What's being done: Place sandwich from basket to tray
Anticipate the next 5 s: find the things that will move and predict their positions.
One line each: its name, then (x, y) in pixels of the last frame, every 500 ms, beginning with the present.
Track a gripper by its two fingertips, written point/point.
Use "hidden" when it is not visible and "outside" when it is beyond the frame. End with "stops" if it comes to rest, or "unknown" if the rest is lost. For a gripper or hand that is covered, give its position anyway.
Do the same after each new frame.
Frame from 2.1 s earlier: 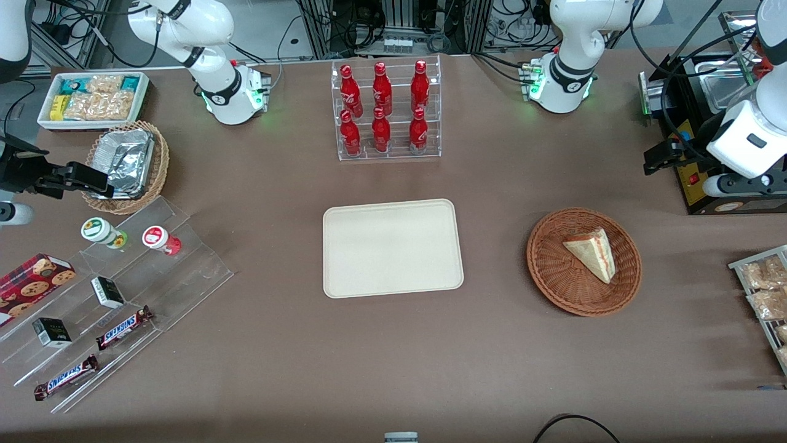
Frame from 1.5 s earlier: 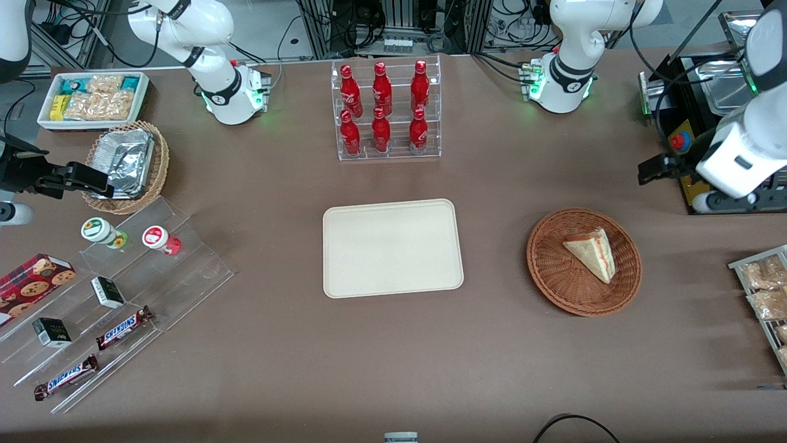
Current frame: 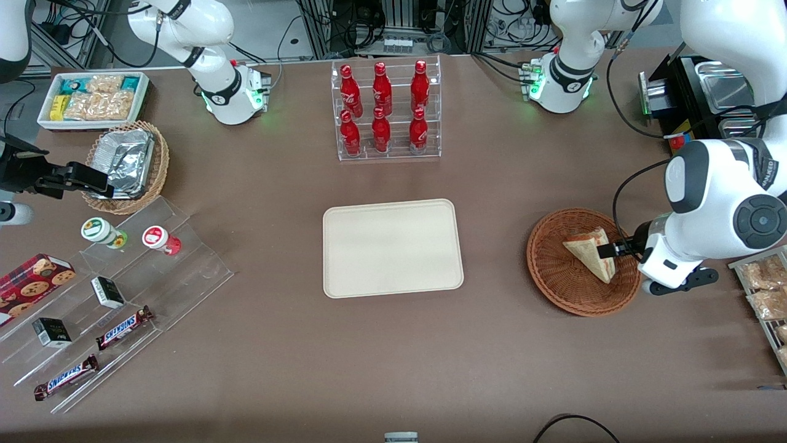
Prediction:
triangular sandwich: (593, 253) (593, 253) (593, 253) (593, 253) (593, 253) (593, 253) (593, 253) (588, 261) (544, 262) (489, 260) (449, 256)
gripper: (603, 251)/(640, 241) (607, 249)/(641, 235) (602, 246)/(631, 230) (595, 251)/(621, 232) (589, 252)/(614, 233) (582, 253)/(605, 235) (585, 249)/(596, 240) (587, 249)/(594, 245) (547, 249)/(553, 247) (482, 244)/(488, 243) (435, 237)/(442, 236)

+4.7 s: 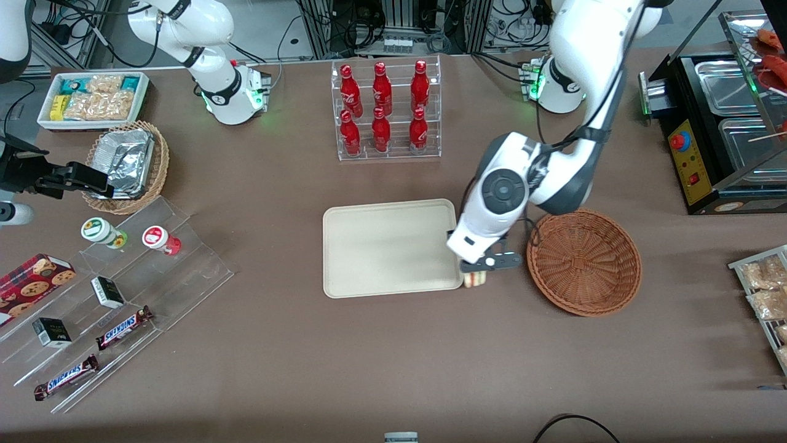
triangular sandwich: (472, 260) (439, 254) (406, 249) (398, 248) stops
gripper: (467, 243)/(473, 242) (423, 233)/(429, 233) (399, 230)/(405, 229) (399, 233)/(405, 233) (399, 236)/(405, 236) (397, 237)/(403, 236) (387, 238)/(411, 235) (377, 237)/(411, 232) (376, 240)/(412, 235) (407, 247)/(445, 240) (452, 256)/(492, 250)

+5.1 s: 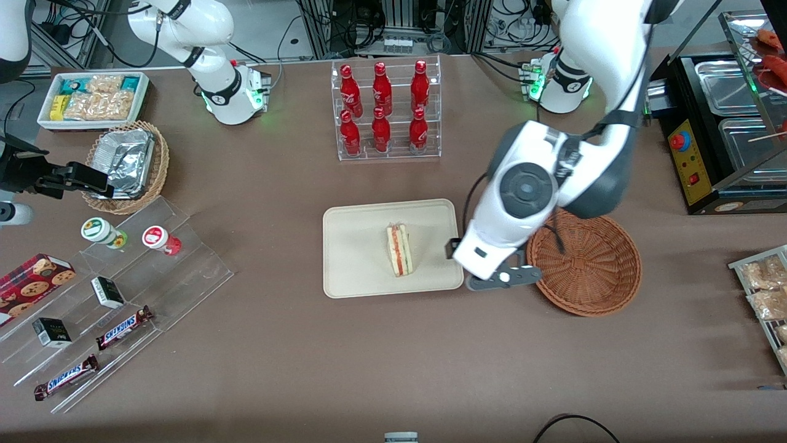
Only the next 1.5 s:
gripper: (461, 257)/(502, 251) (529, 253)/(571, 251) (608, 229)/(651, 230) (637, 189)/(684, 188)

